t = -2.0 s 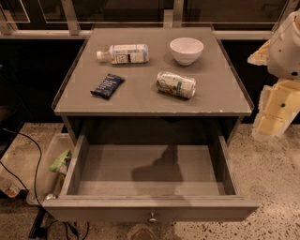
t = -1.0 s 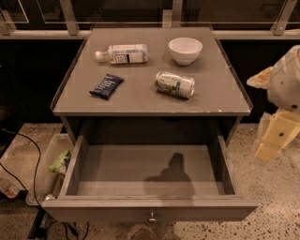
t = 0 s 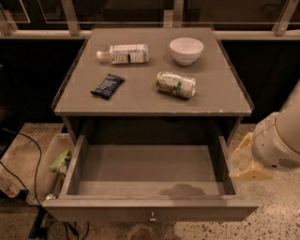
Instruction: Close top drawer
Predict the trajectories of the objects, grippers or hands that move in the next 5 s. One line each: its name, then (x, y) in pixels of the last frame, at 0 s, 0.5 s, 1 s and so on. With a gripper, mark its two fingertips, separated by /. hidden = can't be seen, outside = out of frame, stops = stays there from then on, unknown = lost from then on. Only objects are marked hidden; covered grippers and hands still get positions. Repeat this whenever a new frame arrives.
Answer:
grey top drawer: (151, 170) (151, 170) (151, 170) (151, 170) (151, 170) (151, 170) (151, 170) (151, 170) (151, 166) (151, 160) (151, 155)
robot gripper with yellow fingers: (230, 162)/(231, 176) (227, 167)/(228, 175) (217, 183)/(218, 189) (203, 201)/(204, 207) (194, 216)/(195, 222) (190, 222)/(192, 230) (191, 222)/(192, 230) (191, 214)/(195, 237) (191, 206)/(195, 228) (191, 198)/(194, 211) (191, 190)/(192, 194)

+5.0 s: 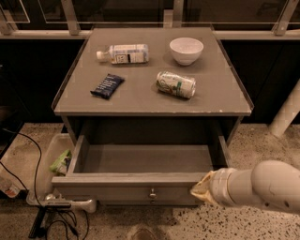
grey top drawer: (151, 155) (151, 150) (151, 150) (152, 146) (152, 142) (151, 135) stops
robot gripper with yellow fingers: (191, 190)/(192, 194) (192, 184)/(193, 187) (192, 184)/(193, 187) (195, 174)/(190, 198) (198, 164)/(188, 209) (199, 144)/(184, 200) (190, 124)/(174, 173) (186, 127)/(174, 163) (187, 134)/(180, 157) (188, 141)/(186, 151) (189, 144)/(188, 149)

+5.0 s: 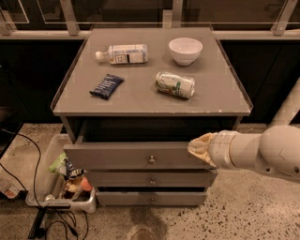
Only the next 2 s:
robot gripper with yellow fingers: (189, 144)/(188, 149) (186, 155)/(186, 159) (187, 159)/(186, 163) (187, 157)/(185, 166) (188, 152)/(182, 174)

